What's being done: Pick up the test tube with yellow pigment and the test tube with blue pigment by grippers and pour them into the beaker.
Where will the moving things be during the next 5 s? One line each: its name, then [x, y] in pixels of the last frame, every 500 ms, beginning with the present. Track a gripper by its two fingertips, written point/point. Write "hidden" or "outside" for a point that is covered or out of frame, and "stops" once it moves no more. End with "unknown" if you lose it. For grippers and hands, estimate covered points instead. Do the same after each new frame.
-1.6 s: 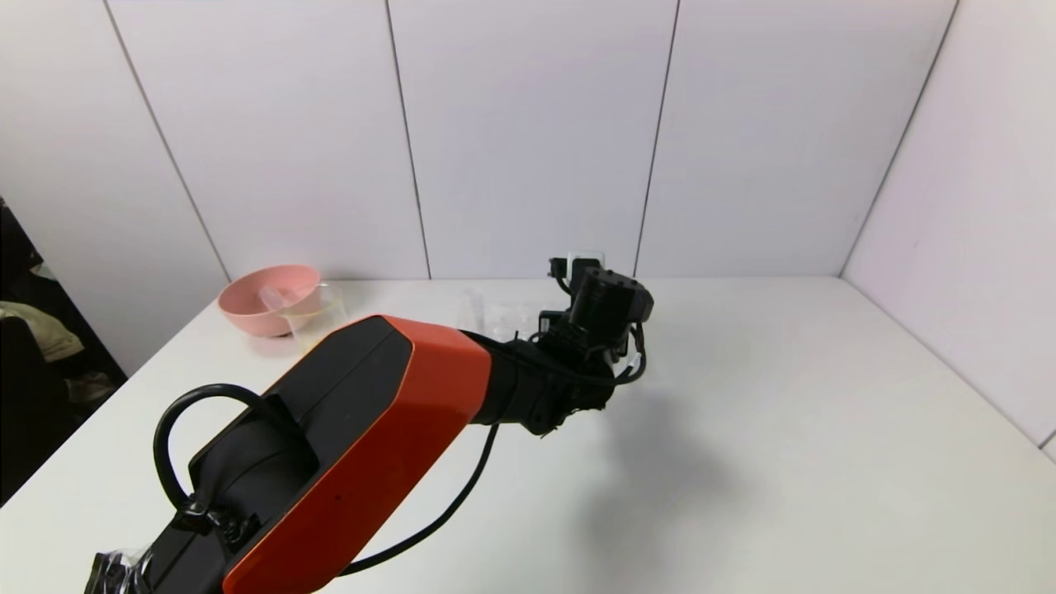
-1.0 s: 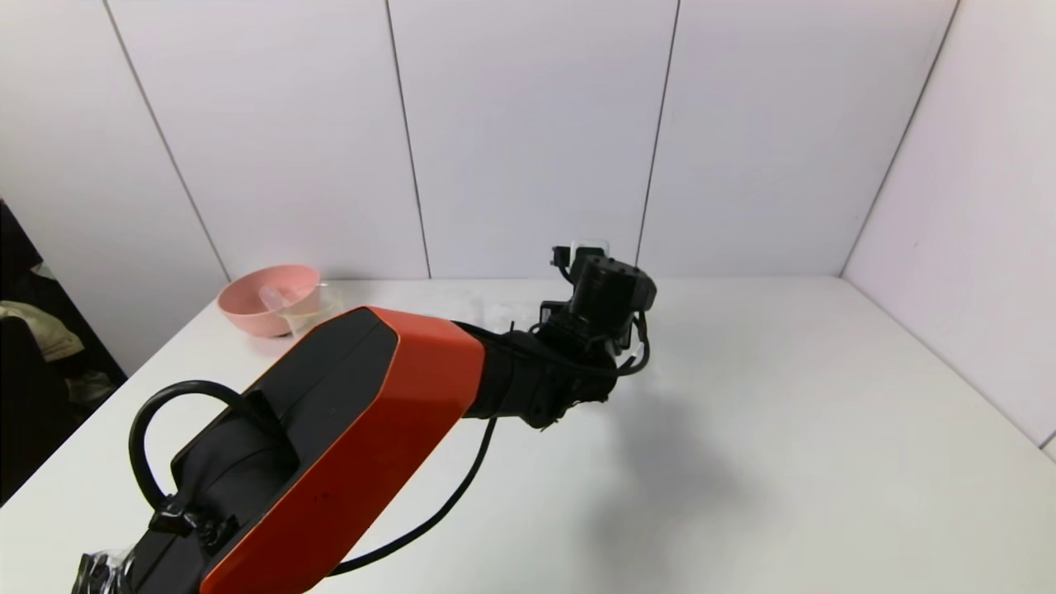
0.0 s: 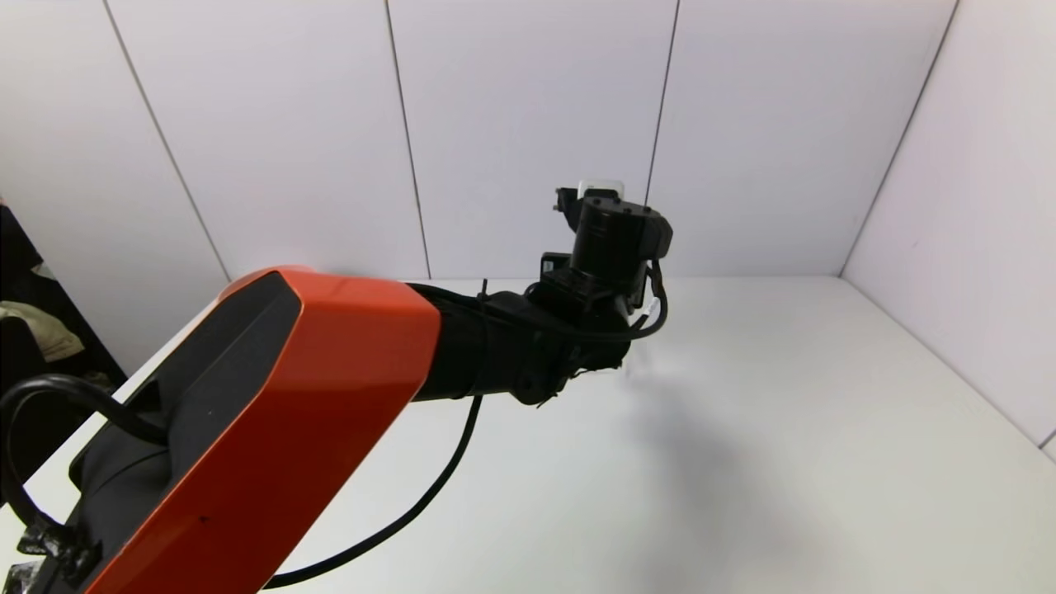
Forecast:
test tube with blue pigment: hidden hidden hidden [342, 96] [268, 142] [227, 185] [226, 218] [235, 238] [244, 246] [231, 258] [217, 268]
robot's left gripper: [584, 254]/[602, 255] [566, 182]/[586, 183] [449, 71]/[469, 71] [328, 73]/[347, 74] [261, 127]/[278, 130] [227, 180]/[242, 188] [239, 205]/[249, 217] [253, 231]/[259, 245] [258, 235]/[263, 249] [252, 250]/[255, 265] [225, 267]/[226, 282]

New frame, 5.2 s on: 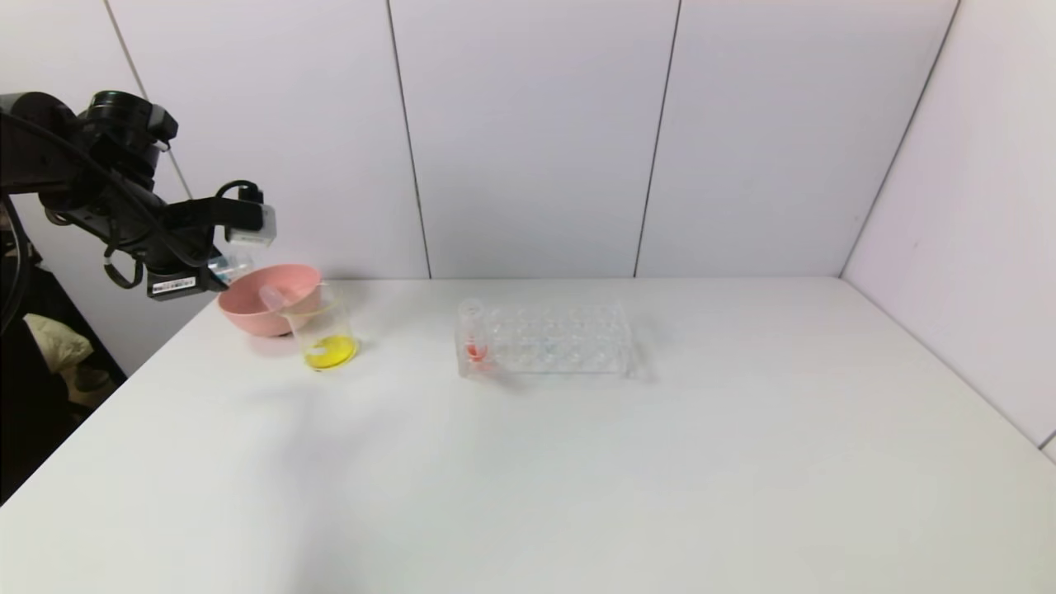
test tube with blue pigment: [213, 271] [227, 270] [238, 268] [243, 267] [246, 275] [248, 277] [250, 277] [251, 277] [251, 274] stops
robot's left gripper: [226, 267]/[226, 283] [236, 271]/[236, 286] [251, 265]/[252, 281] [255, 264]/[255, 279] [250, 269]/[249, 284] [249, 271]/[248, 286] [248, 270]/[248, 286] [248, 268]/[247, 284] stops

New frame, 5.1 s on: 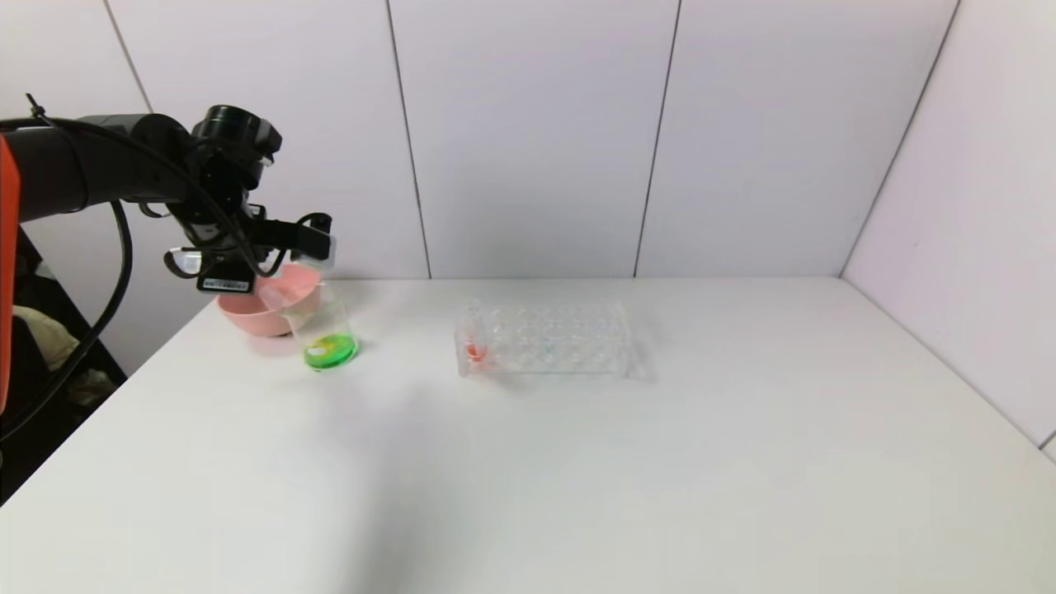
test tube with blue pigment: [244, 269] [241, 267] [238, 265] [235, 243] [235, 218] [255, 219] [268, 225] [265, 248] [264, 274] [273, 298] [277, 304]
robot's left gripper: [250, 261]/[248, 277] [247, 260]/[244, 276] [247, 260]/[244, 276] [245, 248]/[252, 262] [247, 204]/[262, 209] [261, 198]/[276, 194] [267, 221]/[281, 217] [257, 239]/[271, 236] [254, 243]/[270, 240] [237, 241]/[285, 234] [215, 192]/[280, 186]

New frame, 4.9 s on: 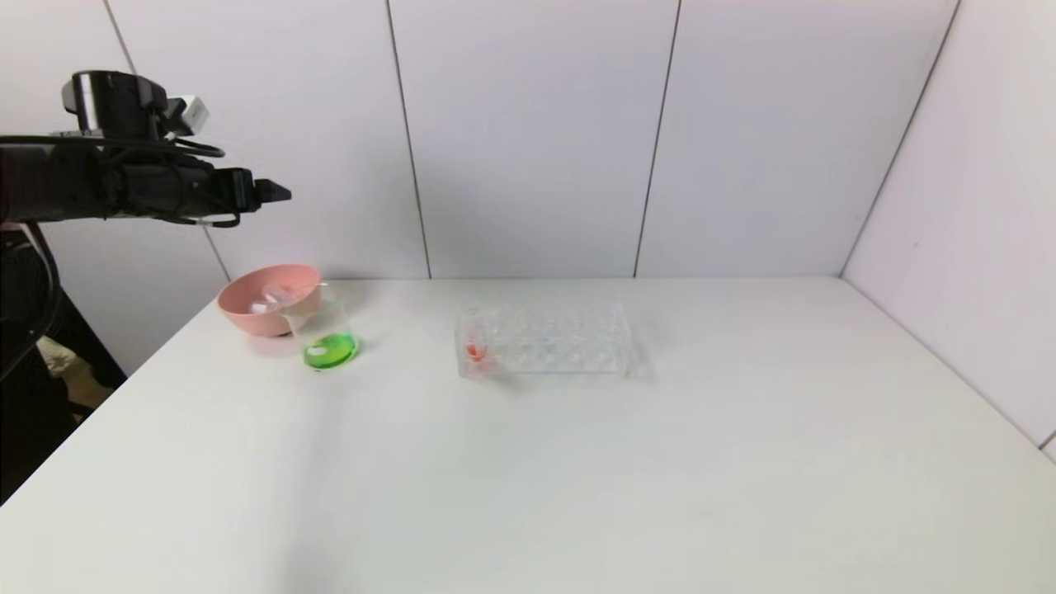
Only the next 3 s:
robot's left gripper: [218, 203]/[283, 196] [107, 92]/[196, 83] outside outside outside outside outside

